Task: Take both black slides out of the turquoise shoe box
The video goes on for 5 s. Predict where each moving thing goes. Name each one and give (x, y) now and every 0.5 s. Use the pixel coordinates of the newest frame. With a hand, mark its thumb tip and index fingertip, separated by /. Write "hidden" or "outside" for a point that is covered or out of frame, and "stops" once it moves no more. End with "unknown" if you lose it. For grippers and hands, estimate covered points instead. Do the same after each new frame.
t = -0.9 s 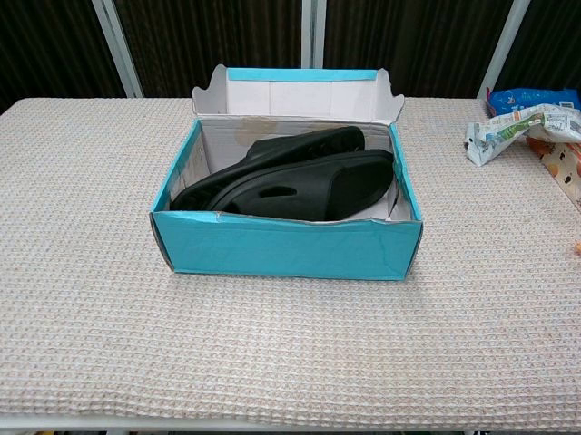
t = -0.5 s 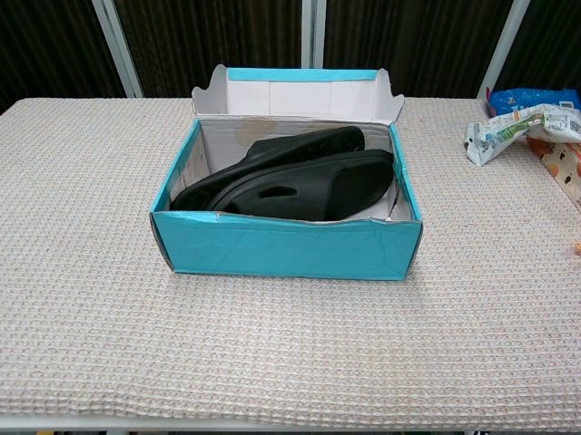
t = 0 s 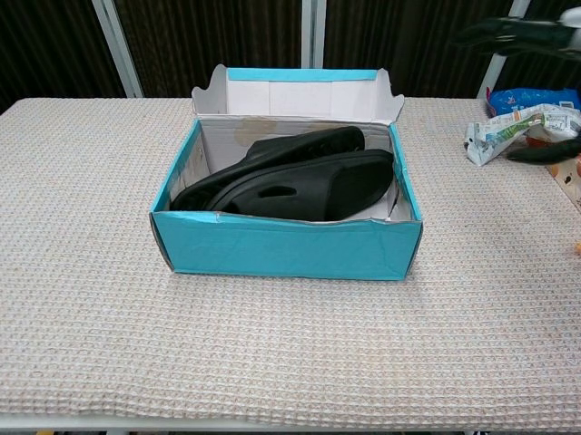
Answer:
black slide sandal: (301, 188) (301, 188) (284, 182) (293, 126) (458, 50) (493, 138) (498, 186) (497, 194) stops
right robot hand: (507, 156)/(457, 40) (345, 191)/(283, 100) (318, 183)/(259, 132) (332, 130)/(277, 77) (495, 65)/(445, 0) (529, 123)/(482, 66) (555, 138)/(523, 49) outside outside outside outside
left robot hand: outside outside outside outside outside outside outside (41, 77)/(64, 0) (198, 128)/(241, 62) (238, 184)/(261, 116) (245, 202)/(270, 144)

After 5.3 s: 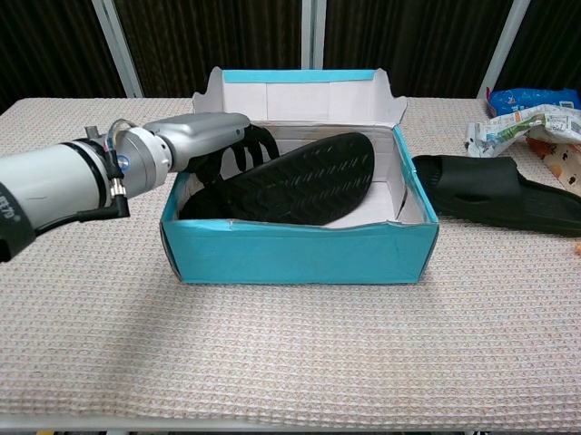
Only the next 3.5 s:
black slide sandal: (282, 185) (286, 187) (280, 180) (244, 118) (150, 70) (41, 103) (44, 144) (73, 196)
turquoise shoe box: (299, 191) (301, 196) (295, 195) (288, 194) (283, 188) (281, 187) (284, 194) (289, 196)
left robot hand: (250, 213)/(276, 161) (261, 206)/(284, 157) (264, 189)/(290, 144) (238, 119)/(255, 80) (136, 69)/(140, 33) (22, 104)/(15, 63) (54, 140)/(52, 104) (59, 174)/(62, 93)

